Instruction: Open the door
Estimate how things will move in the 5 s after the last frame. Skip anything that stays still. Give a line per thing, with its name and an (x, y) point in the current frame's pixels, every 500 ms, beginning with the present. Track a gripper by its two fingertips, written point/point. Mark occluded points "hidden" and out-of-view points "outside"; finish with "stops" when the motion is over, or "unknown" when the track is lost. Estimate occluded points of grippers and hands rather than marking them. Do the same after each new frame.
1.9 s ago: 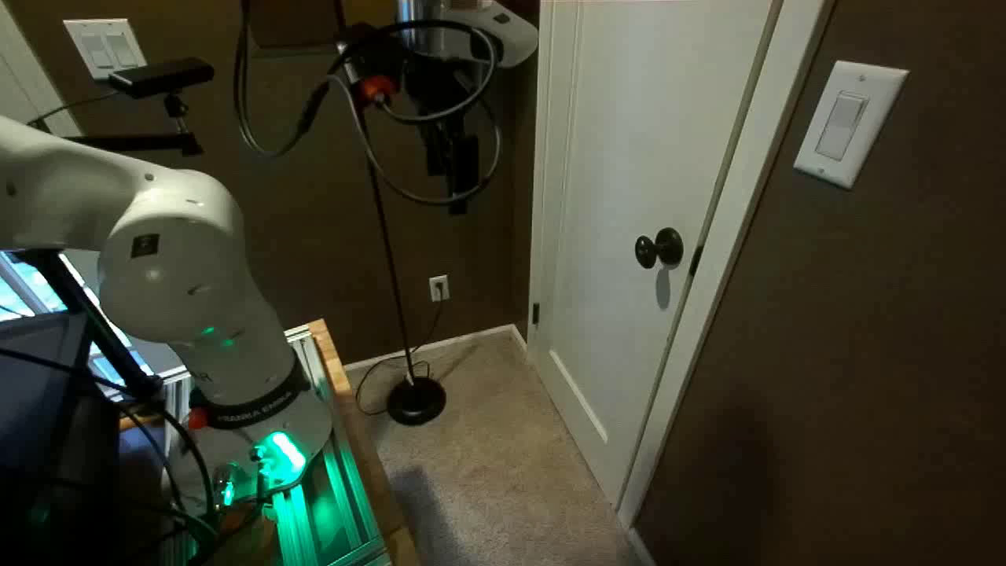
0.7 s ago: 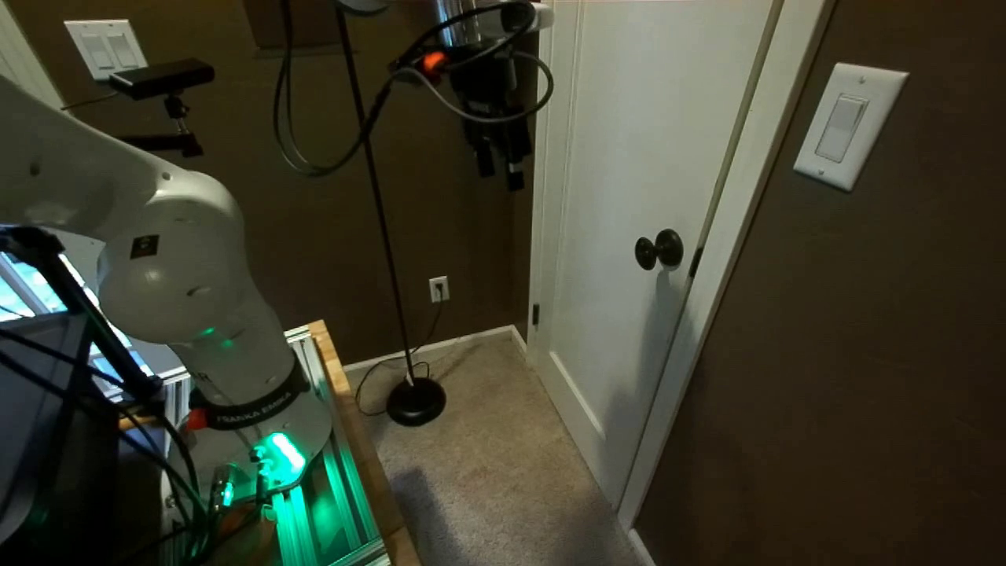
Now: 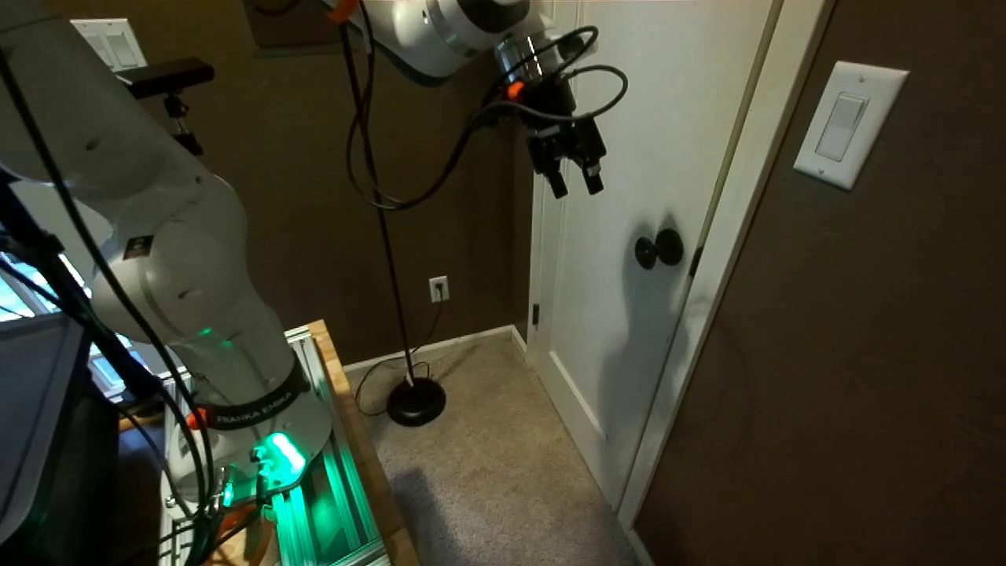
gripper: (597, 190)/(565, 195) (617, 205)/(582, 212) (620, 213)/(585, 219) (640, 230)/(608, 235) (648, 241)/(620, 245) (657, 249)/(633, 253) (657, 254)/(639, 257) (656, 255)/(644, 257) (651, 260)/(639, 256) stops

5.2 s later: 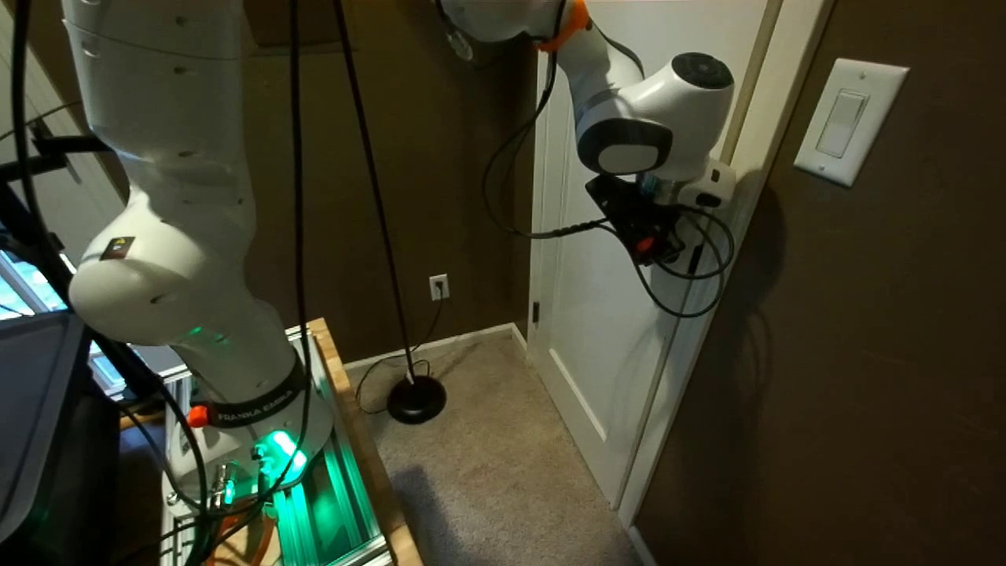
white door with black knob: (637, 197) (624, 201) (604, 207) (588, 211) (588, 211) (588, 211) (588, 211) (586, 211) (582, 212) (560, 220) (528, 225)
gripper: (647, 266)/(636, 251) (625, 269)/(616, 252) (570, 274)/(563, 255) (528, 274)/(512, 234) (534, 300)/(509, 258) (580, 320)/(552, 272) (641, 268)/(626, 216) (671, 248)/(661, 199) (641, 251)/(627, 203) (607, 260)/(587, 213) (561, 248)/(533, 206)

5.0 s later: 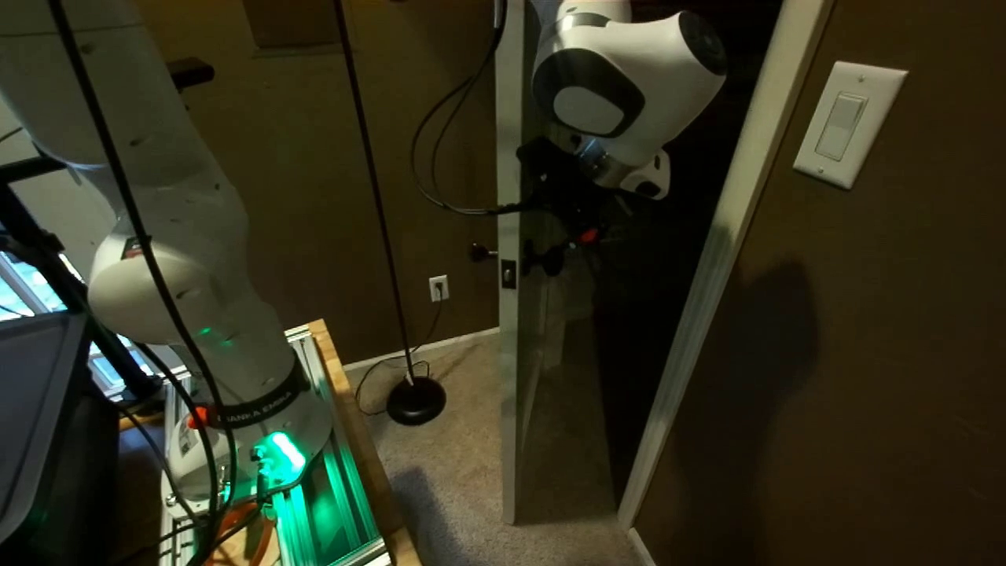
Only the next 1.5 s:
white door with black knob: (528, 225) (492, 215) (467, 208) (456, 204)
gripper: (561, 248)/(533, 206) (508, 226)/(477, 188) (474, 213)/(443, 176) (531, 208)/(497, 171)

